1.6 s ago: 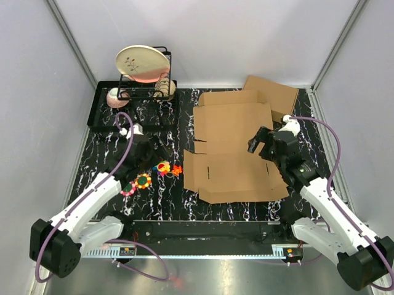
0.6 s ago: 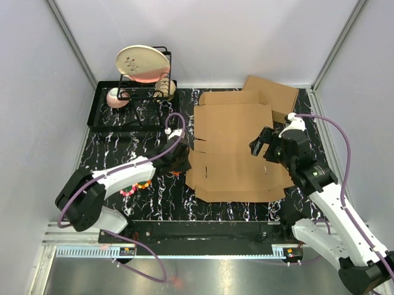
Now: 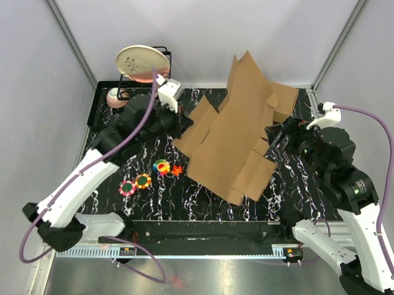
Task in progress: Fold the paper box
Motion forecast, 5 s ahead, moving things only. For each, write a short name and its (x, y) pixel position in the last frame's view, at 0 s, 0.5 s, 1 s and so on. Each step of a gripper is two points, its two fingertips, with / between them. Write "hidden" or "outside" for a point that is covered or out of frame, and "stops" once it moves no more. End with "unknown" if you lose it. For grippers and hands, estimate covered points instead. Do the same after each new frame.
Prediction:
flat cardboard box blank: (231, 135) (245, 145) (259, 157) (266, 172) (257, 181) (257, 181) (257, 181) (252, 162) (241, 147) (232, 137) (253, 155)
left gripper: (191, 124)/(193, 122) (199, 122)/(200, 120) (212, 119)/(213, 116) (225, 111)/(229, 108) (205, 134)/(213, 129) (201, 180)/(203, 172) (207, 182)/(210, 177) (207, 150)/(208, 147) (202, 129)/(203, 126) (199, 113)/(200, 110) (221, 105)/(225, 103)
right gripper: (270, 147)/(286, 152) (281, 150)/(297, 155) (289, 152)/(306, 158) (286, 151)/(302, 157) (277, 151)/(292, 156) (271, 155)/(285, 160) (267, 158)/(282, 163) (269, 157)/(284, 162) (280, 160)/(295, 164) (292, 162)/(308, 167) (285, 158)/(301, 164)

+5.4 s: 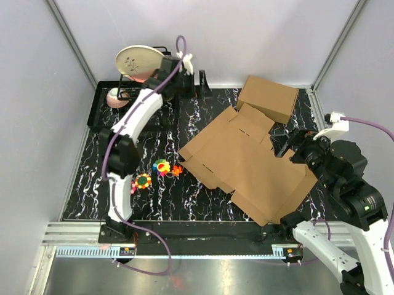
flat cardboard box blank: (250, 165) (250, 165) (250, 165) (248, 162) (244, 154) (223, 141) (236, 159) (231, 171) (228, 174) stops
left gripper: (193, 98)/(211, 96) (199, 153)/(209, 145) (199, 168)/(196, 153) (202, 163)/(199, 157) (199, 144)/(199, 140) (183, 109)/(183, 106) (203, 115)/(204, 112) (197, 125)/(199, 123) (195, 136)/(207, 134) (209, 169)/(220, 169) (209, 185)/(219, 187)
right gripper: (276, 156)/(292, 161) (269, 154)/(283, 159) (267, 156)/(281, 161) (269, 156)/(283, 161) (275, 155)/(290, 159) (279, 154)/(294, 159) (278, 156)/(294, 161) (272, 156)/(287, 160) (261, 152)/(275, 156) (255, 150)/(268, 154) (251, 145)/(264, 149)

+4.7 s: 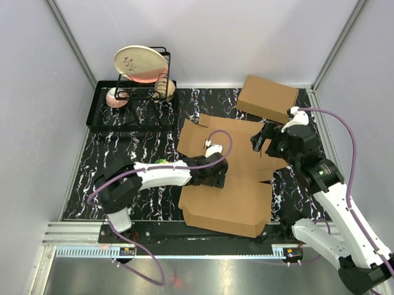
flat cardboard box blank: (228, 174) (226, 174) (223, 173) (223, 174) (224, 174) (229, 171) (232, 170) (232, 170) (223, 177) (208, 187) (213, 186)
left gripper: (212, 186)/(222, 187) (206, 185)/(216, 187) (200, 184)/(210, 187) (192, 185)/(202, 187) (192, 190)/(201, 192) (196, 190)/(205, 192) (199, 189)/(208, 190) (199, 190)/(209, 191) (191, 200)/(201, 202) (183, 211)/(193, 215) (204, 193)/(215, 197)
right gripper: (254, 151)/(267, 154) (248, 140)/(260, 143) (241, 130)/(253, 132) (235, 120)/(244, 121) (237, 123)/(246, 122) (236, 122)/(243, 121) (236, 119)/(242, 119) (239, 124)/(246, 122) (240, 123)/(249, 122) (239, 117)/(249, 118) (241, 115)/(251, 118)

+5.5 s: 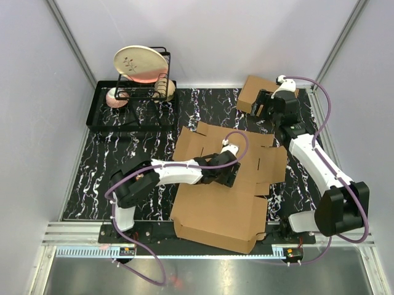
flat cardboard box blank: (226, 184) (217, 199) (216, 200) (225, 197) (225, 197) (225, 197) (225, 197) (231, 194) (236, 190) (237, 191) (239, 194)
left gripper: (222, 183)/(231, 187) (206, 193)/(217, 198) (211, 189)/(222, 194) (232, 188)/(240, 195) (214, 174)/(225, 179) (188, 203)/(199, 205) (185, 209)/(195, 212) (192, 198)/(202, 200) (194, 184)/(204, 186) (197, 177)/(207, 178) (205, 178)/(215, 179)
right gripper: (253, 114)/(264, 119) (244, 118)/(255, 121) (244, 115)/(255, 119) (261, 117)/(273, 121) (255, 122)/(266, 126) (230, 119)/(241, 122) (221, 122)/(231, 122) (226, 130)/(234, 129) (231, 135)/(238, 133) (233, 135)/(240, 133) (234, 136)/(242, 134)

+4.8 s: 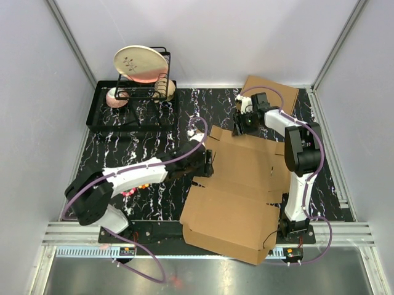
left gripper: (201, 176)/(211, 176) (212, 181)/(222, 184) (210, 178)/(220, 180) (205, 176)/(216, 178) (204, 176)/(214, 178) stops
right gripper: (233, 135)/(241, 133) (234, 137)/(242, 135) (234, 141)/(241, 139) (234, 143)/(239, 141) (232, 143)/(237, 140) (233, 141)/(236, 140) (230, 144)/(234, 141) (228, 139)/(233, 135) (226, 140)/(231, 136) (226, 136)/(231, 133) (230, 137)/(234, 134)

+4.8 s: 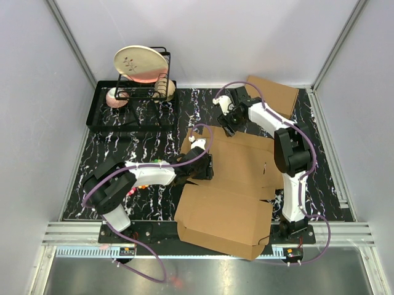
flat cardboard box blank: (231, 191) (230, 192) (230, 193) (234, 192) (236, 170) (230, 164) (224, 166) (229, 176) (230, 178) (229, 180) (229, 184)
rainbow flower toy: (158, 167) (158, 167) (158, 167) hidden hidden (147, 164) stops
left gripper: (203, 178)/(212, 179) (202, 179)/(212, 179) (202, 179)/(212, 180) (192, 178)/(202, 178) (188, 166)/(199, 162) (187, 170)/(197, 167) (187, 166)/(197, 163) (184, 162)/(192, 155) (191, 165)/(199, 156) (200, 168)/(207, 157) (202, 162)/(207, 152)
right gripper: (229, 136)/(234, 133) (231, 139)/(235, 137) (233, 141)/(236, 140) (237, 143)/(241, 142) (245, 144)/(248, 142) (242, 153)/(245, 152) (244, 162)/(247, 161) (238, 170)/(241, 169) (238, 174)/(241, 173) (239, 177)/(242, 176) (241, 179)/(244, 178)

